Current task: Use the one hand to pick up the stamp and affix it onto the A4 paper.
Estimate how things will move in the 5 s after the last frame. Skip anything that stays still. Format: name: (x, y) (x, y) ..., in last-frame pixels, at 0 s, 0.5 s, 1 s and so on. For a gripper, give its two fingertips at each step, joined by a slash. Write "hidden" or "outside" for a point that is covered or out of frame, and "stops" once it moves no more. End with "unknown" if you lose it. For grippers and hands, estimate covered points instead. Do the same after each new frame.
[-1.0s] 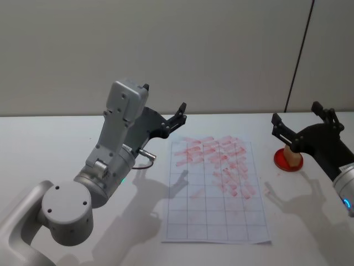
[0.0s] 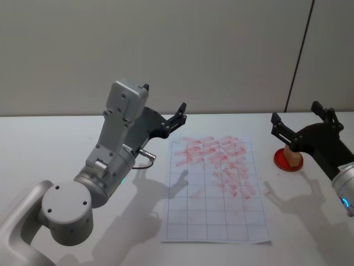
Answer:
wooden stamp: (292, 155) (292, 155) (292, 155) (292, 155) (292, 155) (292, 155) (292, 155) (293, 157) (290, 149) (282, 128) (247, 120)
robot's right gripper: (274, 118)/(312, 107) (275, 123)/(314, 113) (279, 136)/(316, 127) (277, 145)/(312, 136) (276, 153)/(309, 146) (282, 155)/(302, 151) (287, 153)/(295, 151) (288, 158)/(296, 156) (288, 157)/(295, 156) (276, 125)/(284, 123) (240, 119)/(247, 116)

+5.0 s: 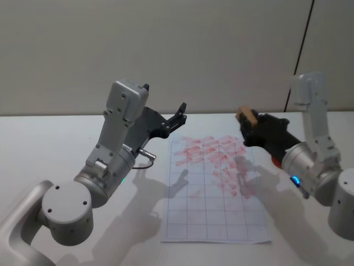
wooden stamp: (247, 120) (213, 147) (209, 167) (211, 174) (213, 178) (214, 170) (216, 154) (231, 129) (260, 125) (281, 135) (288, 147)
robot's right gripper: (240, 119)/(247, 116) (207, 149)/(214, 146) (203, 170)/(210, 166) (206, 175)/(212, 171) (208, 181)/(215, 176) (210, 183)/(216, 179) (209, 166)/(216, 162) (224, 125)/(232, 122) (258, 122)/(266, 119) (278, 137)/(286, 135) (284, 147)/(292, 145)

